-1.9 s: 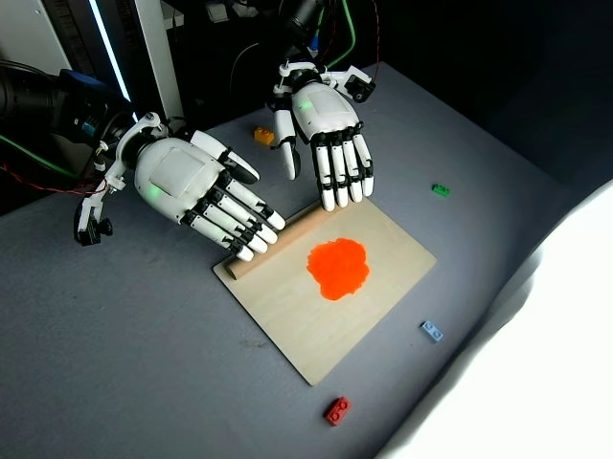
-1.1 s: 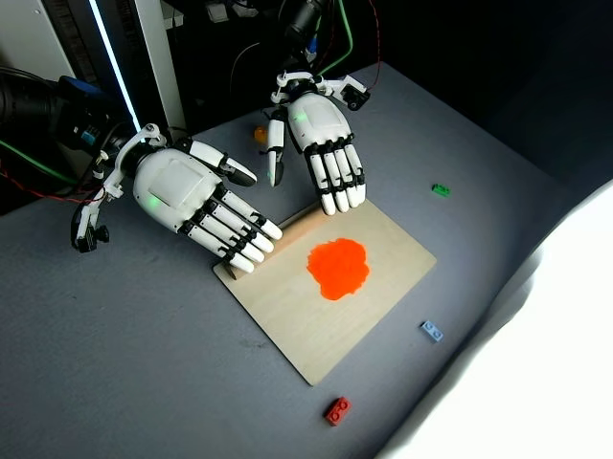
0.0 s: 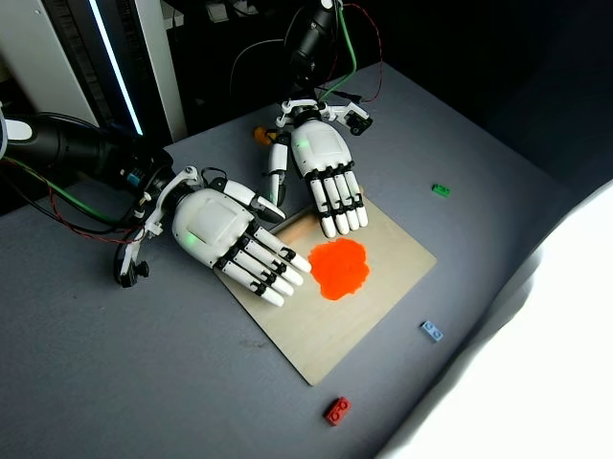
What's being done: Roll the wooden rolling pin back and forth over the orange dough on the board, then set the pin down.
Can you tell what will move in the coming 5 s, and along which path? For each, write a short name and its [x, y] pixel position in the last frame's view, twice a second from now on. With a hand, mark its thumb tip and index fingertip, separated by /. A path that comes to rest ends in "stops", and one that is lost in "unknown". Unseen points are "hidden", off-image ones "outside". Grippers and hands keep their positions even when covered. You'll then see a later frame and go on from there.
wooden rolling pin: [299, 230] [306, 230] [313, 234] [311, 236] [311, 237] [313, 239] [317, 242] [321, 245] [326, 248] [327, 252] [330, 258]
left robot hand: [284, 218]/[309, 269] [286, 228]/[313, 277] [289, 228]/[316, 277] [295, 232]/[323, 283] [297, 234]/[324, 284] [300, 235]/[327, 288] [305, 239]/[333, 293] [309, 244]/[338, 296] [309, 249]/[340, 296] [313, 247]/[345, 291] [318, 246]/[353, 289]
right robot hand: [276, 206]/[331, 236] [290, 214]/[346, 239] [291, 218]/[347, 245] [296, 221]/[352, 247] [298, 225]/[355, 250] [302, 229]/[360, 253] [309, 233]/[368, 256] [314, 236]/[375, 258] [316, 241]/[378, 264] [319, 243]/[381, 266] [327, 247]/[390, 267]

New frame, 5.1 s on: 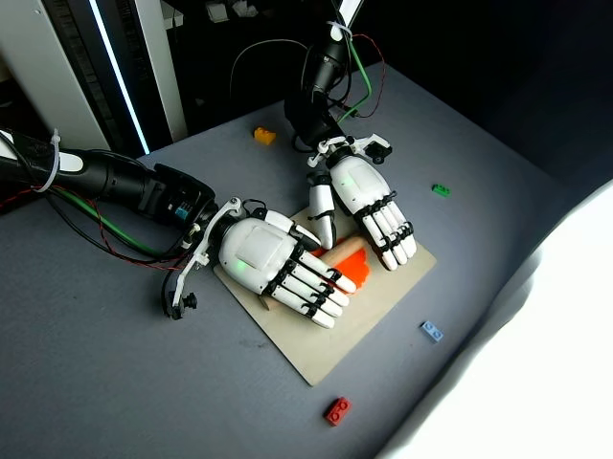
wooden rolling pin: [330, 259] [334, 262] [337, 264] [341, 267] [346, 270] [351, 273] [354, 275] [359, 280] [361, 282] stops
left robot hand: [319, 246]/[354, 289] [326, 253]/[360, 299] [330, 257]/[364, 304] [334, 260]/[367, 309] [336, 266]/[369, 317] [339, 270]/[373, 322] [343, 273]/[376, 327] [348, 278]/[381, 334] [348, 281]/[382, 336] [349, 283]/[383, 339] [348, 288]/[383, 342]
right robot hand: [329, 248]/[392, 268] [330, 250]/[394, 271] [333, 252]/[396, 274] [336, 255]/[399, 277] [342, 259]/[405, 280] [348, 263]/[412, 283] [349, 266]/[413, 287] [351, 271]/[414, 292] [352, 273]/[415, 295] [353, 275]/[416, 298] [354, 278]/[418, 303]

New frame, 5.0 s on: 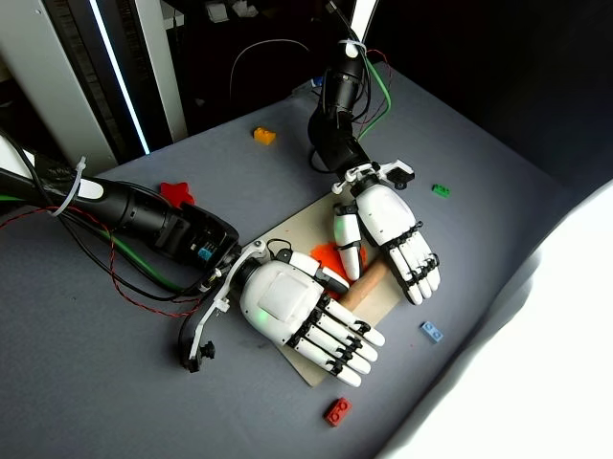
wooden rolling pin: [364, 285] [365, 286] [364, 286] [362, 284] [358, 281] [351, 276] [342, 269] [334, 262] [328, 256] [322, 249] [318, 243]
left robot hand: [348, 288]/[383, 342] [345, 290]/[381, 344] [339, 288]/[374, 336] [335, 282]/[362, 329] [330, 276]/[355, 322] [324, 269]/[350, 314] [316, 261]/[342, 305] [306, 253]/[333, 295] [300, 244]/[326, 285] [294, 235]/[319, 276] [290, 229]/[315, 270]
right robot hand: [354, 278]/[418, 303] [354, 280]/[419, 304] [354, 278]/[416, 304] [358, 274]/[409, 301] [358, 268]/[405, 294] [353, 258]/[399, 284] [345, 248]/[392, 274] [340, 242]/[387, 267] [336, 236]/[383, 262] [333, 230]/[379, 256] [328, 225]/[374, 251]

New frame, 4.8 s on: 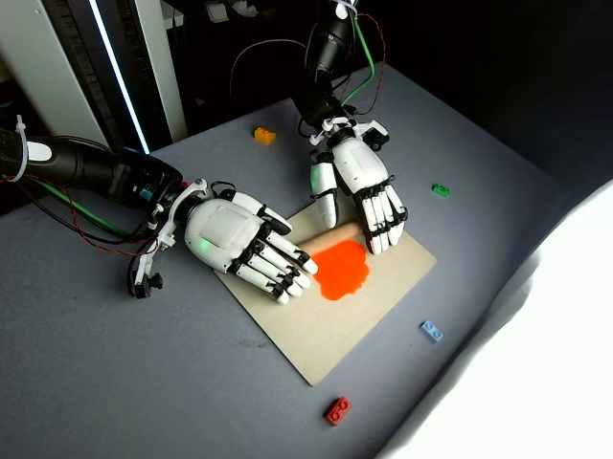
wooden rolling pin: [319, 245] [316, 241] [314, 238] [312, 236] stops
left robot hand: [290, 229]/[315, 271] [289, 227]/[314, 268] [287, 225]/[313, 265] [286, 224]/[312, 264] [286, 224]/[312, 264] [286, 224]/[312, 264] [290, 221]/[318, 262] [295, 217]/[325, 259] [300, 213]/[332, 256] [293, 231]/[323, 298] [286, 251]/[310, 332]
right robot hand: [330, 227]/[376, 252] [325, 222]/[371, 249] [320, 217]/[365, 245] [316, 212]/[360, 242] [308, 204]/[353, 233] [301, 204]/[347, 233] [300, 204]/[348, 234] [301, 204]/[350, 234] [302, 204]/[352, 234] [297, 195]/[355, 238] [294, 185]/[349, 235]

